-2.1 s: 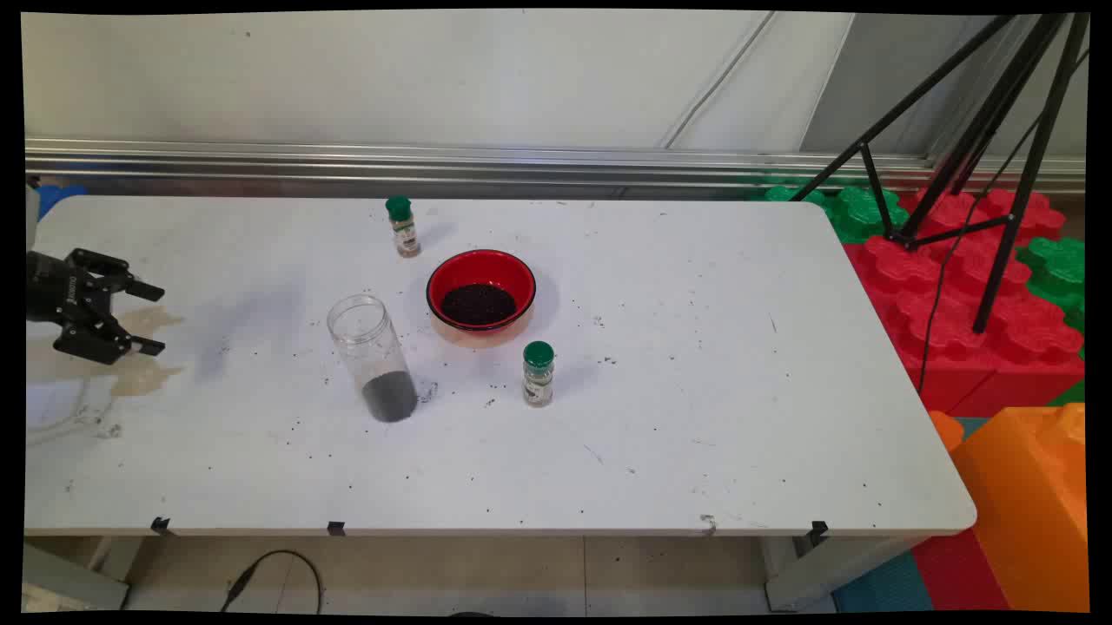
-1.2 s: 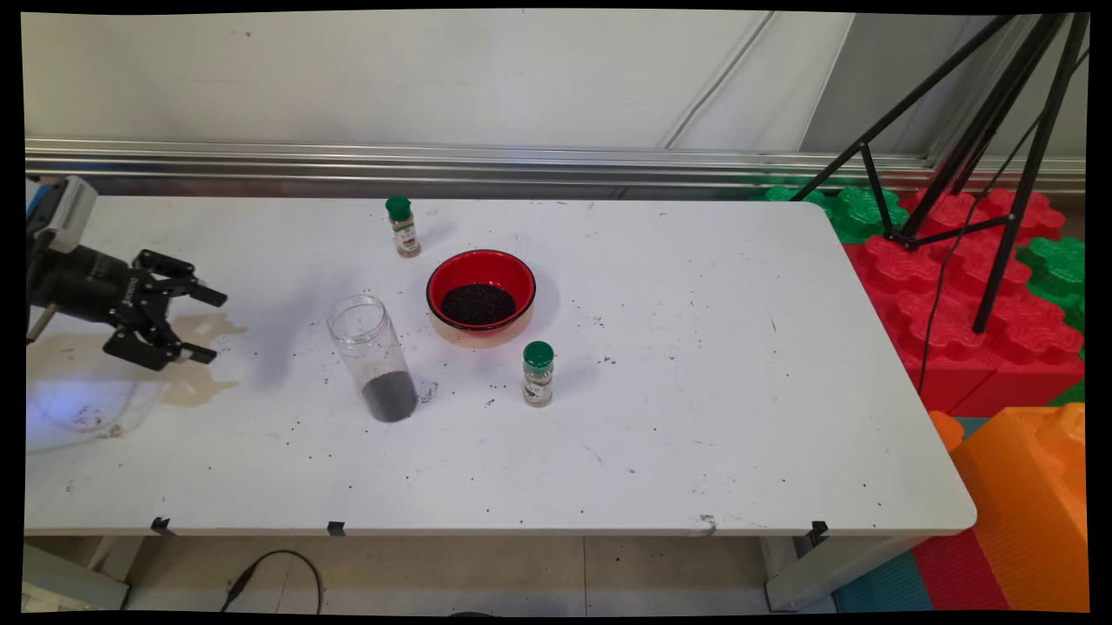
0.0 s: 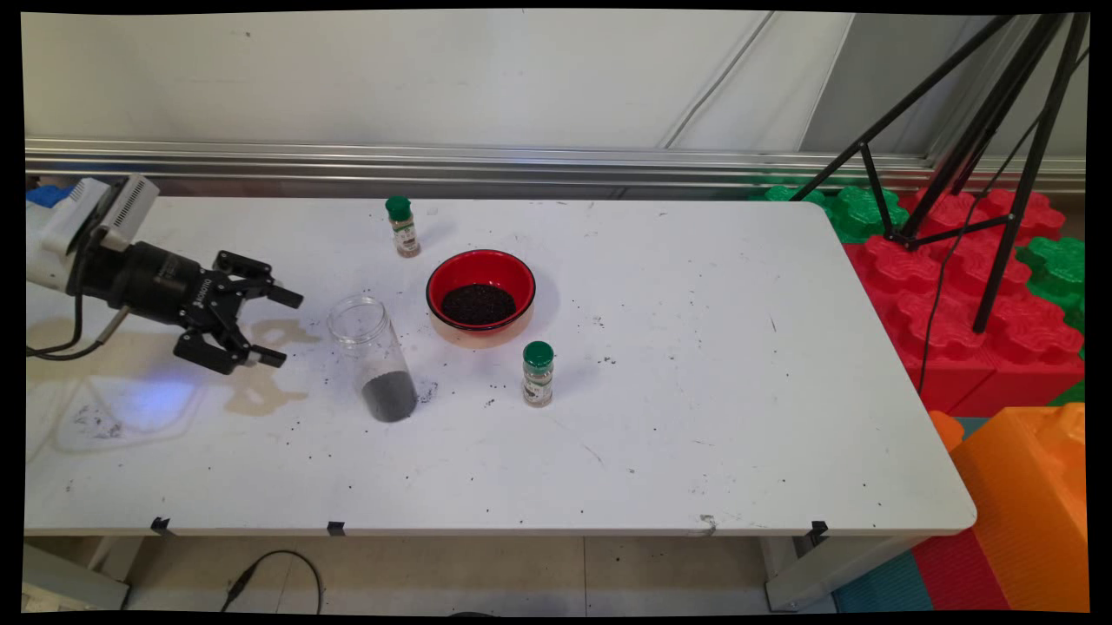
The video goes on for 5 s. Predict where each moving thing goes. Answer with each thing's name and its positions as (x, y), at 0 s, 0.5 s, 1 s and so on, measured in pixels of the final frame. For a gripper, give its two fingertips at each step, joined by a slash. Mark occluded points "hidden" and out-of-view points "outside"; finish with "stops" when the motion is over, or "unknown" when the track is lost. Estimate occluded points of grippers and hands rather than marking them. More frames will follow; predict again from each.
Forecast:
clear plastic jar: (374, 359) (374, 359) (374, 359) (374, 359) (374, 359) (376, 359) (378, 358) (379, 358) (380, 353) (387, 332) (398, 300)
black two-finger gripper: (301, 302)/(285, 361) (325, 311)/(308, 370) (350, 319)/(330, 379) (370, 325)/(351, 387) (381, 327)/(366, 389) (390, 328)/(377, 383) (399, 329)/(389, 377) (405, 330)/(397, 373) (407, 324)/(399, 367) (413, 302)/(405, 345) (423, 269)/(418, 312)

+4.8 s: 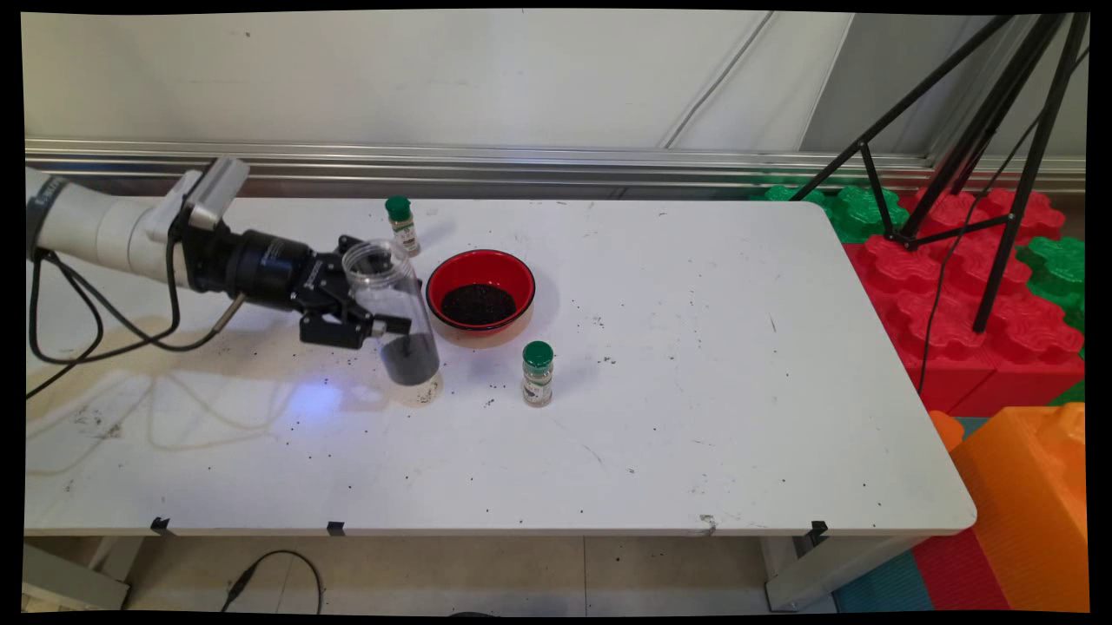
clear plastic jar: (393, 314) (406, 280) (421, 247) (438, 212) (449, 184) (455, 161) (459, 149) (462, 151) (466, 156) (466, 163) (466, 172)
black two-finger gripper: (419, 283)/(412, 326) (430, 248)/(426, 292) (444, 213)/(443, 255) (459, 177)/(461, 219) (467, 149)/(473, 190) (472, 130)/(481, 168) (476, 123)/(483, 158) (478, 126)/(487, 166) (481, 135)/(488, 175) (485, 144)/(487, 186) (490, 155)/(488, 197)

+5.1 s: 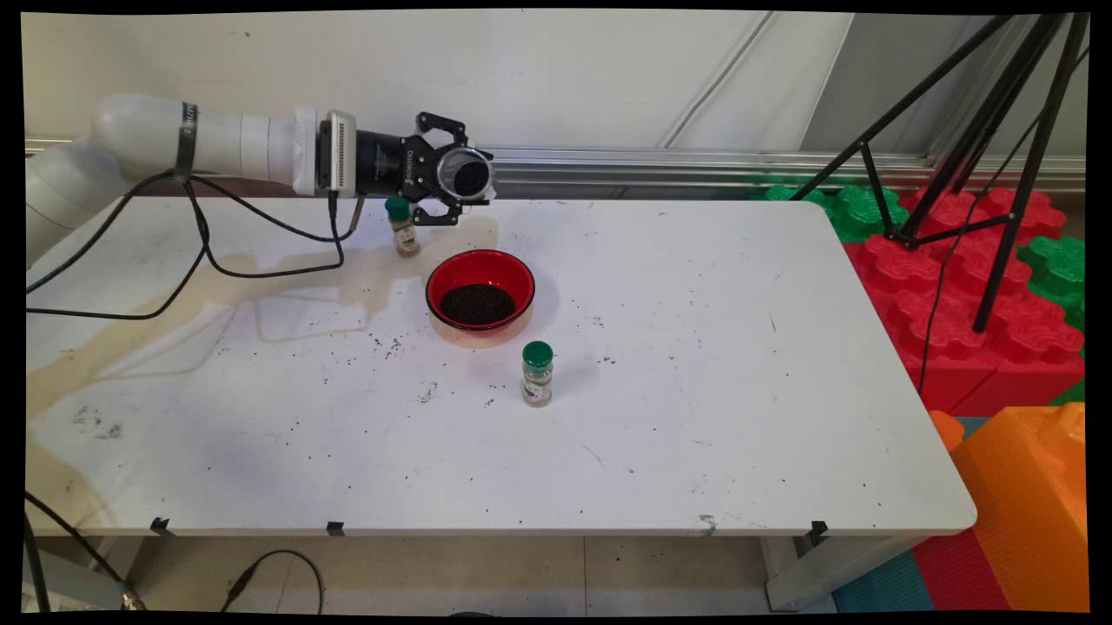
clear plastic jar: (466, 174) (469, 184) (472, 191) (474, 195) (475, 194) (479, 190) (483, 187) (487, 184) (490, 182) stops
black two-finger gripper: (492, 156)/(488, 198) (495, 166)/(488, 205) (496, 174)/(488, 208) (496, 181)/(488, 207) (497, 186)/(488, 204) (501, 192)/(491, 200) (505, 193)/(493, 197) (509, 192)/(496, 194) stops

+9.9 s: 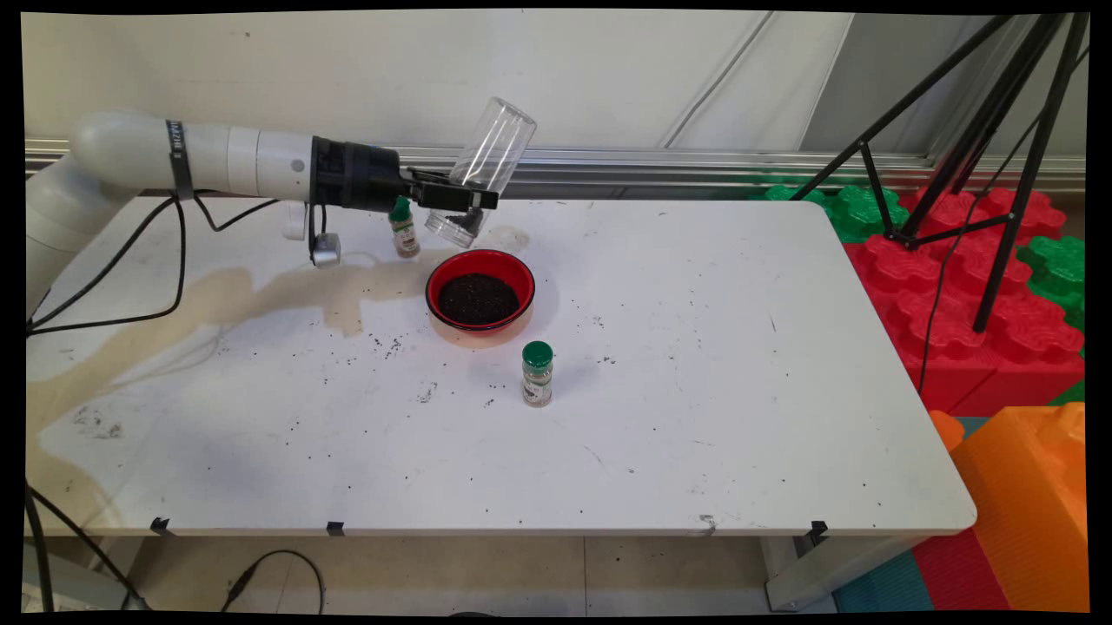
clear plastic jar: (481, 170) (477, 161) (471, 154) (464, 145) (462, 144) (459, 144) (457, 143) (459, 144) (460, 147) (457, 161) (443, 195)
black two-finger gripper: (497, 200)/(492, 177) (497, 183)/(488, 172) (492, 167)/(481, 167) (489, 142)/(478, 165) (487, 134)/(478, 166) (485, 126)/(478, 168) (486, 122)/(482, 171) (483, 120)/(485, 169) (479, 122)/(485, 167) (475, 132)/(481, 174) (464, 164)/(466, 206)

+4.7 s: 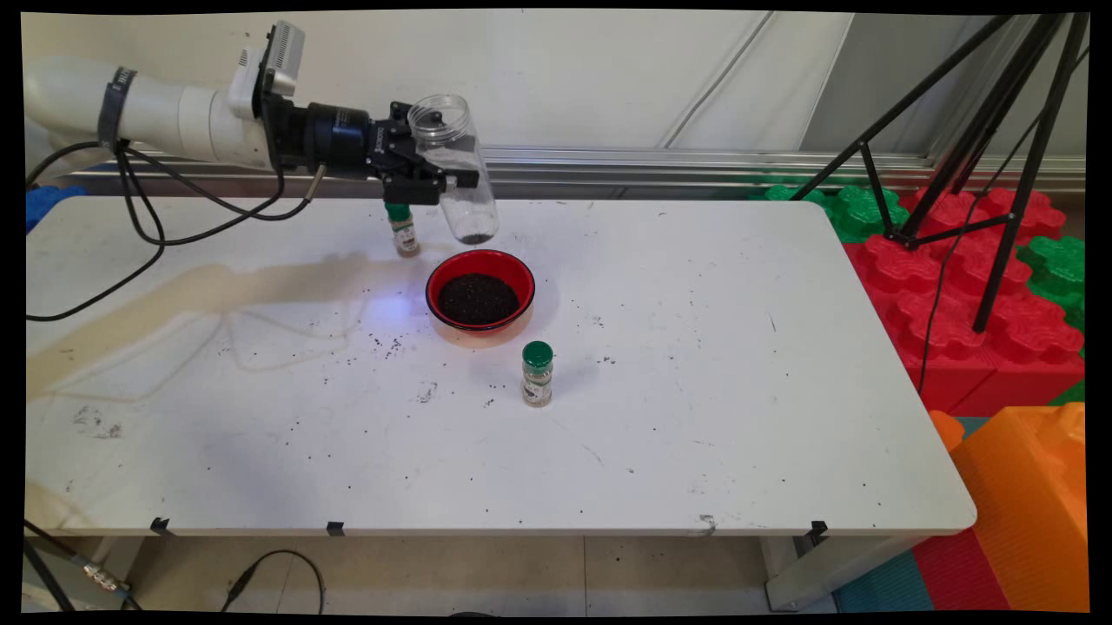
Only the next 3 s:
clear plastic jar: (453, 170) (434, 218) (414, 265) (399, 316) (396, 351) (396, 366) (395, 374)
black two-finger gripper: (473, 139)/(478, 181) (457, 186)/(456, 229) (440, 234)/(435, 277) (423, 288)/(417, 332) (423, 322)/(413, 367) (424, 337)/(411, 382) (424, 346)/(410, 392)

